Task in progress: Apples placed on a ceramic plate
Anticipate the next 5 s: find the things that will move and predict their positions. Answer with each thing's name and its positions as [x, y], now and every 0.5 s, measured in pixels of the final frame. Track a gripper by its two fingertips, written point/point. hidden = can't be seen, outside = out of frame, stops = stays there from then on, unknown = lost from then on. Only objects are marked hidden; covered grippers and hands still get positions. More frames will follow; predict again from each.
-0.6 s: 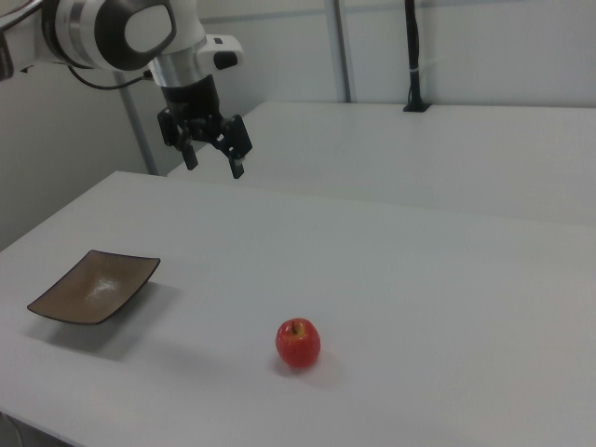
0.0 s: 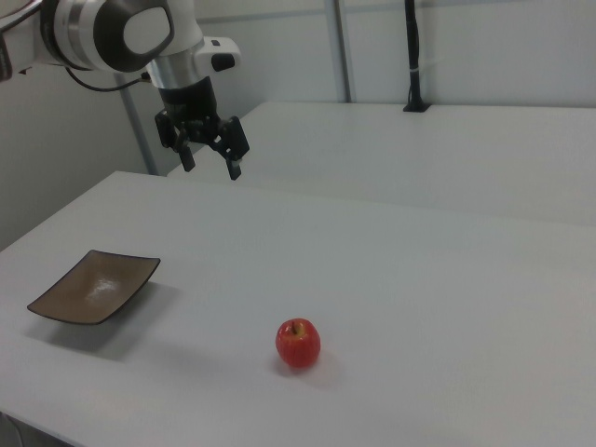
red apple: [298, 343] [298, 343] [298, 343] [298, 343] [298, 343] [298, 343] [298, 343] [298, 343] [298, 343] [299, 343] [282, 303]
gripper: [236, 177]/[194, 170] [236, 178]/[194, 171] [235, 184]/[193, 177] [244, 183]/[196, 183] [263, 212]/[213, 216] [288, 260]/[240, 264] [312, 302]/[263, 307] [315, 320]/[268, 326] [320, 335]/[273, 344] [321, 343]/[282, 352] [324, 329]/[286, 338]

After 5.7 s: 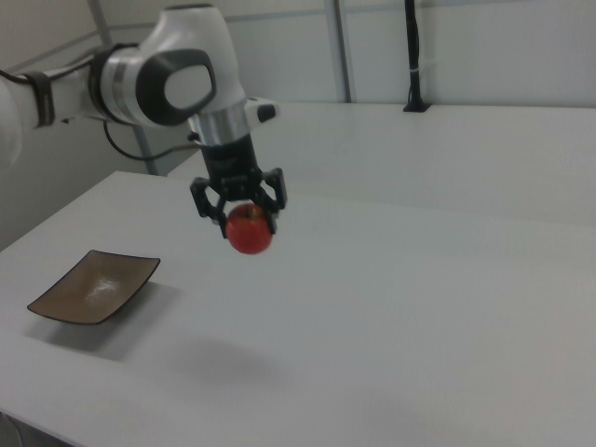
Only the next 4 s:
red apple: [249, 229] [189, 237] [130, 245] [86, 254] [89, 263] [93, 272] [95, 277] stops
gripper: [274, 233]/[232, 238] [181, 213]/[143, 216] [107, 233]/[74, 234] [106, 263]/[77, 262] [110, 279]/[83, 279] [111, 268]/[77, 268] [98, 212]/[64, 212] [123, 168]/[93, 160] [205, 172]/[172, 162]

